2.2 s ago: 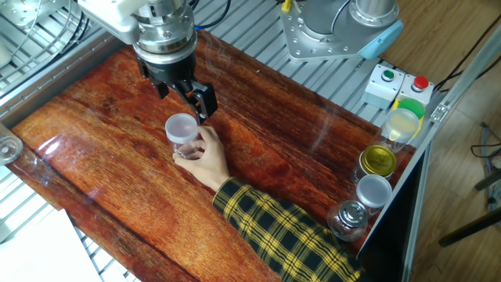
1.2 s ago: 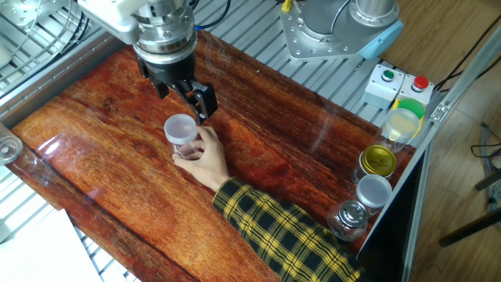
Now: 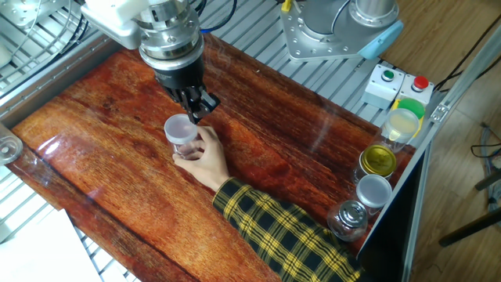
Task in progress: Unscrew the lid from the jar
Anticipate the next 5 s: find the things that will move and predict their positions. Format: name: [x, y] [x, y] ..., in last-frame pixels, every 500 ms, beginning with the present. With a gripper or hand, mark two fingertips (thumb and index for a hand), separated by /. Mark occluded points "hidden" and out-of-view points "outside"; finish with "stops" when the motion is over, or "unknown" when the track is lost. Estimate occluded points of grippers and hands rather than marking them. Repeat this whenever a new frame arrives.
gripper: [197, 119]/[197, 119] [196, 120]/[195, 119] [196, 119]/[195, 119] [193, 118]/[193, 118] [197, 120]/[193, 118] [198, 121]/[188, 115] [195, 124]/[182, 117] [198, 124]/[180, 118] [193, 118]/[173, 110] [194, 121]/[167, 112] [197, 126]/[167, 118]

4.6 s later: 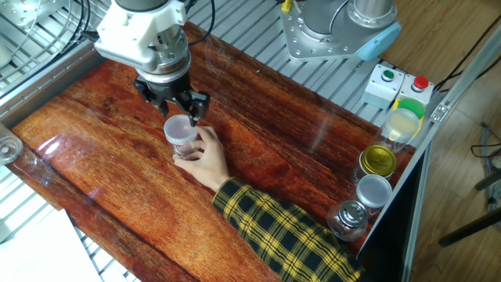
clear plastic jar with translucent lid: [183, 136] [183, 136] [183, 136] [182, 137] [184, 135] [194, 123] [203, 110] stops
human hand: [174, 157]/[198, 128] [174, 157]/[198, 128] [174, 157]/[199, 129] [174, 157]/[199, 129] [175, 154]/[200, 127] [183, 140]/[207, 116] [190, 127]/[214, 104] stops
gripper: [194, 122]/[167, 112] [197, 127]/[166, 118] [198, 127]/[162, 119] [197, 130]/[162, 124] [195, 133]/[162, 126] [195, 134]/[162, 126] [196, 132]/[164, 125] [198, 127]/[166, 120] [202, 127]/[169, 120] [202, 127]/[170, 120] [201, 136]/[169, 129]

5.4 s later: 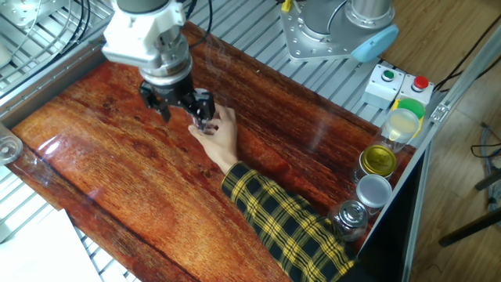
clear plastic jar with translucent lid: [202, 112] [196, 117] [184, 127] [173, 138] [177, 133] [186, 123] [186, 124] [185, 124] [184, 125] stops
human hand: [189, 127]/[213, 105] [186, 130]/[211, 109] [177, 144]/[197, 116] [168, 159]/[184, 122] [171, 153]/[191, 120] [177, 142]/[203, 116] [177, 141]/[203, 118] [177, 142]/[202, 118] [176, 143]/[201, 118] [175, 144]/[199, 120] [174, 147]/[198, 122]
gripper: [203, 126]/[171, 119] [205, 118]/[174, 111] [204, 109]/[173, 103] [203, 111]/[173, 105] [202, 119]/[172, 112] [201, 120]/[170, 113] [199, 125]/[168, 118] [200, 124]/[169, 118] [198, 121]/[171, 116] [192, 122]/[175, 119] [185, 126]/[184, 126]

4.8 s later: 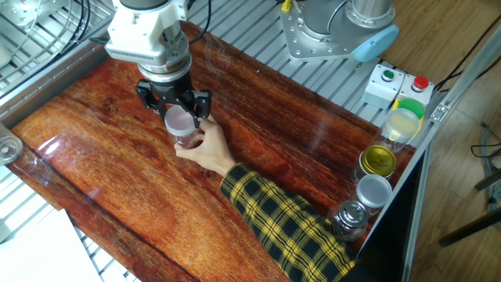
clear plastic jar with translucent lid: [182, 127] [181, 129] [180, 132] [180, 134] [180, 137] [180, 140] [181, 143] stops
human hand: [175, 146]/[199, 121] [171, 149]/[197, 124] [167, 152]/[196, 126] [166, 155]/[195, 126] [165, 158]/[193, 126] [165, 161]/[191, 126] [165, 163]/[190, 127] [166, 165]/[191, 129] stops
gripper: [186, 125]/[182, 124] [184, 128]/[184, 128] [183, 130]/[182, 130] [181, 133]/[181, 133] [180, 136]/[180, 136] [182, 142]/[181, 142] [185, 147]/[185, 147] [186, 150]/[186, 150] [186, 150]/[186, 151] [186, 149]/[184, 150] [186, 144]/[182, 146]

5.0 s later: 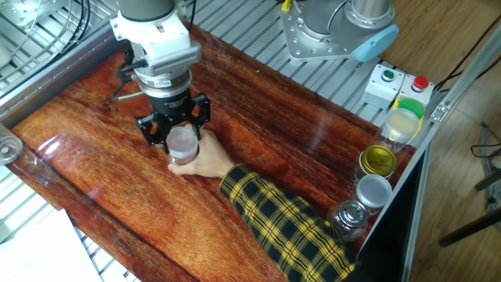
clear plastic jar with translucent lid: [183, 146] [182, 143] [183, 139] [183, 139] [184, 139] [184, 139] [186, 137] [188, 134] [190, 129] [191, 130] [194, 128]
human hand: [168, 166]/[193, 129] [168, 161]/[193, 127] [168, 158]/[195, 127] [168, 159]/[197, 128] [169, 158]/[197, 128] [170, 159]/[198, 128] [171, 156]/[200, 125] [172, 152]/[202, 123] [173, 147]/[204, 122] [175, 146]/[206, 121] [179, 143]/[209, 118]
gripper: [186, 144]/[181, 146] [185, 139]/[180, 140] [181, 136]/[178, 136] [186, 138]/[183, 137] [187, 138]/[184, 137] [191, 140]/[179, 136] [198, 137]/[175, 130] [203, 134]/[174, 128] [205, 132]/[174, 126] [207, 130]/[177, 121] [210, 130]/[184, 116]

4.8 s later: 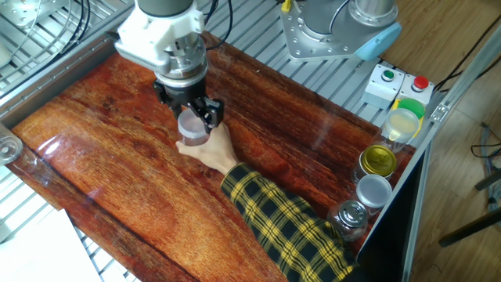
clear plastic jar with translucent lid: [194, 128] [194, 128] [195, 128] [194, 129] [189, 133] [185, 136] stops
human hand: [177, 143]/[208, 119] [182, 143]/[209, 118] [181, 142]/[210, 118] [178, 143]/[208, 119] [175, 148]/[204, 123] [172, 152]/[201, 128] stops
gripper: [209, 130]/[182, 118] [208, 128]/[185, 113] [206, 127]/[184, 112] [199, 125]/[187, 117] [190, 129]/[185, 126] [188, 133]/[181, 130] [185, 133]/[178, 130] [186, 133]/[178, 132] [187, 133]/[179, 133] stops

